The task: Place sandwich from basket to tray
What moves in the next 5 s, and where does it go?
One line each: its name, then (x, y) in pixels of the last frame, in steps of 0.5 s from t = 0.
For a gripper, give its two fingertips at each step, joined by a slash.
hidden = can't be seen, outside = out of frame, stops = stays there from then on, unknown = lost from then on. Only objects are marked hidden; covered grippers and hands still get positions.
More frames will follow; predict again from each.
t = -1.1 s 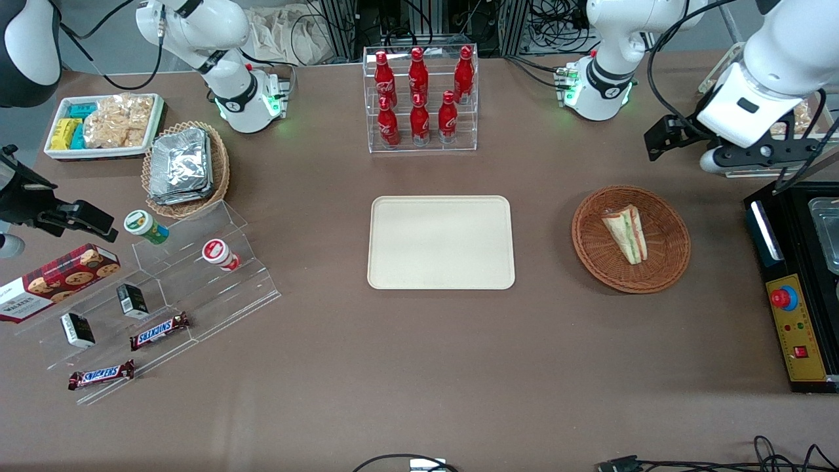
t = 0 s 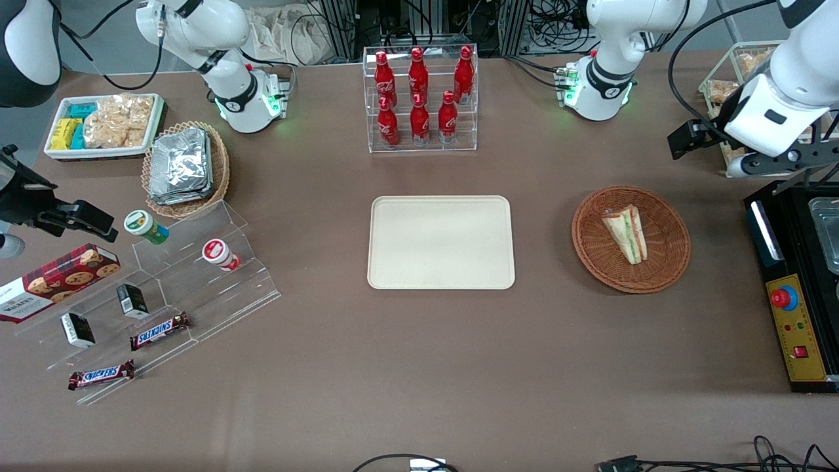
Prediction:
wrapped triangular sandwich: (627, 233) (627, 233) (627, 233) (627, 233) (627, 233) (627, 233) (627, 233) (628, 232) (657, 207) (687, 182) (666, 179)
gripper: (676, 154)/(730, 144) (700, 144)/(748, 125) (672, 180)/(712, 161) (639, 207)/(673, 190) (623, 230)/(654, 215) (616, 238)/(646, 224) (617, 237)/(635, 228) (623, 235)/(631, 231) (648, 210)/(654, 207) (698, 170)/(705, 167) (675, 176)/(682, 174)

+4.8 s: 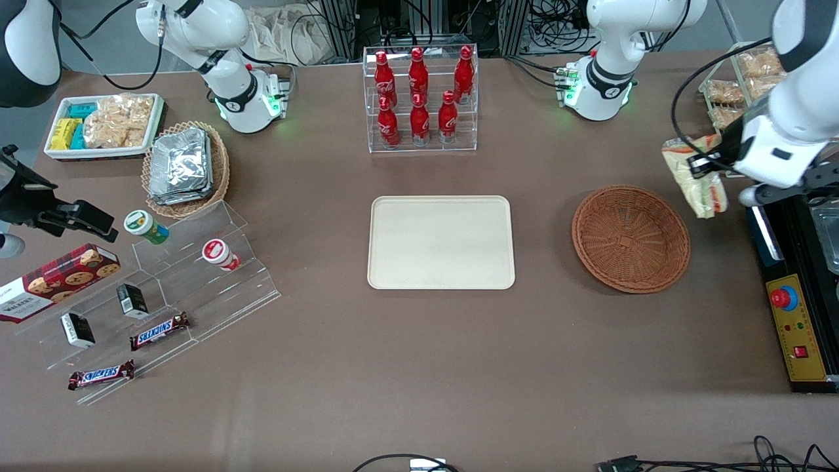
wrapped triangular sandwich: (696, 176) (611, 185) hidden hidden (499, 240) (496, 254) (488, 249) stops
gripper: (695, 173)/(702, 171) (600, 182)/(608, 180) (497, 181)/(504, 180) (493, 189)/(500, 190) (500, 222)/(506, 223) (490, 242)/(495, 242) (481, 245)/(491, 244) (470, 246)/(503, 242) (485, 235)/(524, 230) (535, 190)/(584, 185) (625, 189)/(680, 185)

